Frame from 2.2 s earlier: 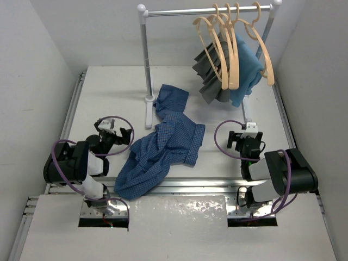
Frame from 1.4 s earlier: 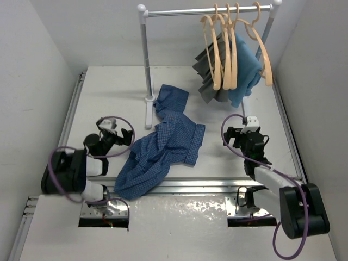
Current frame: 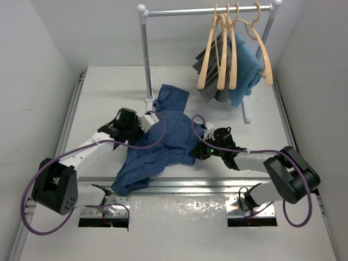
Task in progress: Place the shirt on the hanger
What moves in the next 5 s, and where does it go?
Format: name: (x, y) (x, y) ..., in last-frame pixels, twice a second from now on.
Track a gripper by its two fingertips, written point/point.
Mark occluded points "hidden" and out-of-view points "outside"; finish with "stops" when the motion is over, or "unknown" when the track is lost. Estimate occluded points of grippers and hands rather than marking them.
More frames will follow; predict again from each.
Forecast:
blue checked shirt: (161, 141) (147, 132) stops
robot's left gripper: (138, 137)/(138, 137) (120, 87)/(136, 98) (134, 112)/(145, 123) (141, 133)/(148, 148) (143, 140)/(149, 155) (143, 140)/(149, 156) (144, 135)/(151, 152) (144, 116)/(156, 130) (145, 124)/(148, 126) (138, 114)/(138, 114) (142, 120)/(142, 120)
robot's right gripper: (189, 154)/(189, 154) (141, 151)/(148, 139) (174, 151)/(183, 138) (175, 157)/(181, 143) (172, 146)/(179, 133) (167, 152)/(171, 139) (159, 127)/(159, 127) (153, 121)/(153, 121) (155, 124)/(155, 124) (155, 121)/(163, 113) (149, 123)/(156, 109)

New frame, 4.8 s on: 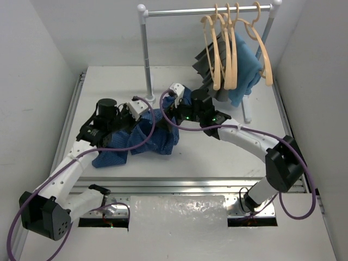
robot's left gripper: (142, 120)/(142, 120) (142, 121)/(142, 121) (139, 126)/(150, 137) (141, 121)/(154, 131) (141, 122)/(141, 122) (138, 117)/(138, 117) (140, 117)/(140, 117) (141, 119)/(141, 119) (142, 119)/(142, 119) (142, 121)/(142, 121) (142, 122)/(142, 122)
robot's right gripper: (156, 123)/(165, 110) (147, 124)/(149, 121) (147, 118)/(147, 118) (145, 118)/(145, 118) (151, 119)/(151, 119) (172, 86)/(186, 75) (199, 40)/(212, 36) (201, 47)/(213, 44) (210, 34)/(223, 30) (213, 38)/(225, 35) (216, 42)/(227, 39)

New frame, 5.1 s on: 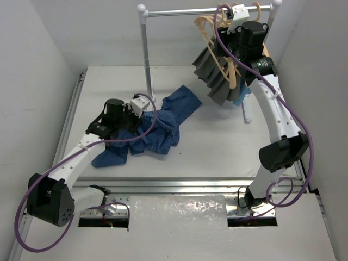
beige plastic hanger: (217, 43) (213, 43) (210, 42) (210, 46) (209, 54) (202, 91) (200, 119) (194, 124) (184, 120) (181, 119) (177, 121)
robot's left gripper: (142, 122)/(142, 122) (142, 123)/(142, 123) (142, 123)/(142, 123) (142, 123)/(142, 123) (142, 123)/(142, 123) (141, 116)/(141, 116) (141, 110)/(141, 110) (142, 111)/(142, 112) (140, 114)/(141, 115) (140, 115)/(142, 117) (137, 109)/(139, 111)
robot's right gripper: (217, 42)/(227, 39) (216, 45)/(219, 44) (214, 45)/(215, 44) (215, 36)/(217, 35) (213, 57)/(214, 56) (208, 97)/(209, 96) (207, 123)/(209, 121) (200, 129)/(200, 127) (192, 121)/(193, 120) (185, 122)/(186, 120) (183, 131)/(183, 130)

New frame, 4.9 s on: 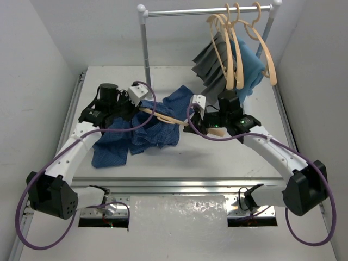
beige plastic hanger: (177, 121) (176, 121) (177, 123) (178, 126) (177, 126) (171, 122) (165, 120) (164, 129) (162, 129) (161, 126) (161, 124)
robot's left gripper: (137, 109)/(138, 111) (136, 105)/(138, 108) (138, 97)/(141, 100) (138, 103)/(146, 111) (141, 108)/(141, 109) (150, 104)/(150, 104) (166, 100)/(166, 100) (149, 96)/(159, 111) (107, 87)/(118, 98) (124, 117)/(131, 135) (138, 114)/(142, 124)
robot's right gripper: (183, 130)/(183, 128) (182, 131)/(182, 131) (185, 134)/(185, 133) (183, 136)/(183, 135) (182, 136)/(182, 136) (175, 130)/(175, 130) (168, 126)/(168, 125) (168, 138)/(168, 137) (166, 137)/(166, 136) (165, 134)/(165, 133) (165, 132)/(165, 131)

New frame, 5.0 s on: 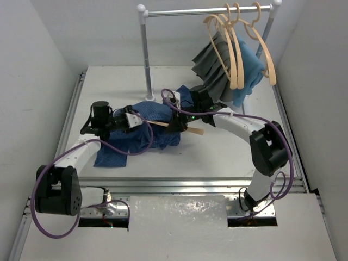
beige plastic hanger: (161, 124) (158, 119) (155, 116) (152, 115) (150, 113) (150, 112) (151, 113) (154, 113) (156, 118) (158, 119) (156, 115)
robot's left gripper: (139, 114)/(142, 123) (147, 114)/(148, 122) (141, 117)/(144, 123) (139, 116)/(142, 121) (141, 112)/(144, 117) (144, 111)/(145, 113) (146, 111)/(146, 113) (144, 103)/(145, 112) (137, 95)/(139, 110) (139, 103)/(142, 116) (144, 115)/(145, 116)
robot's right gripper: (165, 132)/(165, 131) (161, 127)/(161, 126) (162, 116)/(170, 102) (173, 128)/(180, 112) (166, 123)/(168, 104) (158, 115)/(159, 111) (159, 124)/(160, 123) (163, 117)/(163, 115) (165, 122)/(165, 120) (166, 122)/(166, 120) (163, 116)/(164, 114)

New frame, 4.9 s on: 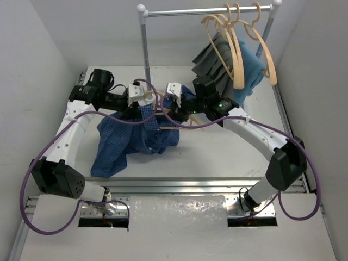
beige plastic hanger: (157, 115) (154, 115) (149, 117) (141, 120) (138, 112) (139, 107) (137, 105) (138, 116) (139, 119) (142, 117) (144, 123)
robot's left gripper: (145, 115)/(145, 116) (144, 116)/(144, 118) (149, 116)/(149, 117) (144, 119)/(144, 120) (138, 109)/(139, 110) (138, 106)/(139, 107) (137, 106)/(138, 106) (135, 117)/(135, 118) (136, 118)/(136, 119) (137, 115)/(138, 116) (136, 123)/(137, 124)
robot's right gripper: (164, 117)/(164, 115) (162, 118)/(162, 116) (154, 118)/(155, 116) (155, 109)/(161, 93) (169, 113)/(178, 108) (158, 116)/(167, 117) (162, 120)/(163, 120) (179, 114)/(179, 114) (183, 118)/(183, 118) (187, 117)/(187, 117) (191, 117)/(194, 117)

